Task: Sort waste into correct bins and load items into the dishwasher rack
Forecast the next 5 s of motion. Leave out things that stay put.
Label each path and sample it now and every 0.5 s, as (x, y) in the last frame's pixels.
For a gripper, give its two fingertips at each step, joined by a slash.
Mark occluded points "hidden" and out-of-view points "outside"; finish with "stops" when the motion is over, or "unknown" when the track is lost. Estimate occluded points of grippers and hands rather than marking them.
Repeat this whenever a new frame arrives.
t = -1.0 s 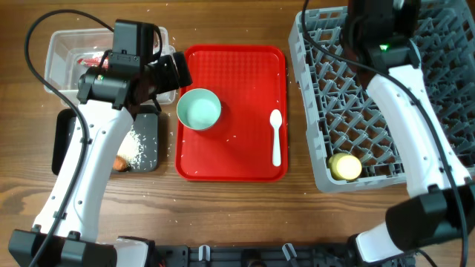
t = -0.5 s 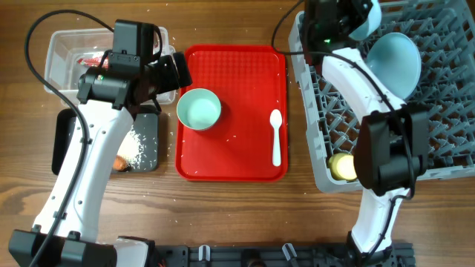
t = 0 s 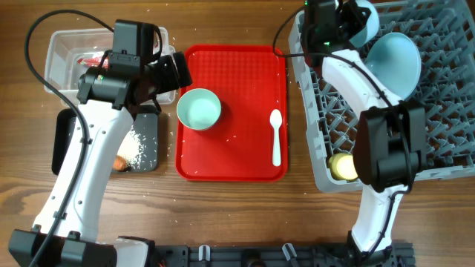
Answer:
light blue bowl: (361, 24) (348, 45) (339, 54) (334, 57) hidden hidden (332, 58) stops
mint green bowl: (199, 109) (199, 109) (200, 107) (201, 104) (311, 83) (380, 73) (359, 85) (344, 92) (341, 95) stops
robot's right gripper: (370, 11)/(370, 11) (346, 28)/(357, 16) (265, 70)/(291, 45) (214, 110)/(223, 112) (395, 83)/(396, 83) (389, 66)/(389, 66) (376, 80)/(378, 78) (298, 99)/(333, 84) (253, 127)/(271, 126) (265, 132)/(283, 132) (271, 136)/(272, 136)

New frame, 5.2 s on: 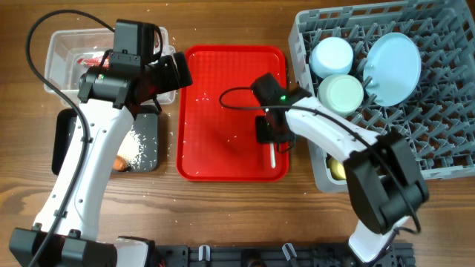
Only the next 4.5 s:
white plastic spoon: (272, 139) (340, 146) (381, 150) stops
robot's left gripper: (147, 80)/(185, 69) (146, 79)/(184, 69) (146, 79)/(184, 69) (146, 79)/(184, 69) (146, 80)/(184, 69) (146, 80)/(184, 69) (146, 80)/(184, 69) (115, 111)/(154, 109) (121, 141)/(159, 141) (126, 141)/(163, 142)
robot's right gripper: (270, 137)/(271, 137) (398, 130)/(399, 133) (379, 112)/(408, 144) (378, 116)/(415, 138) (344, 139)/(385, 139) (339, 137)/(379, 134) stops

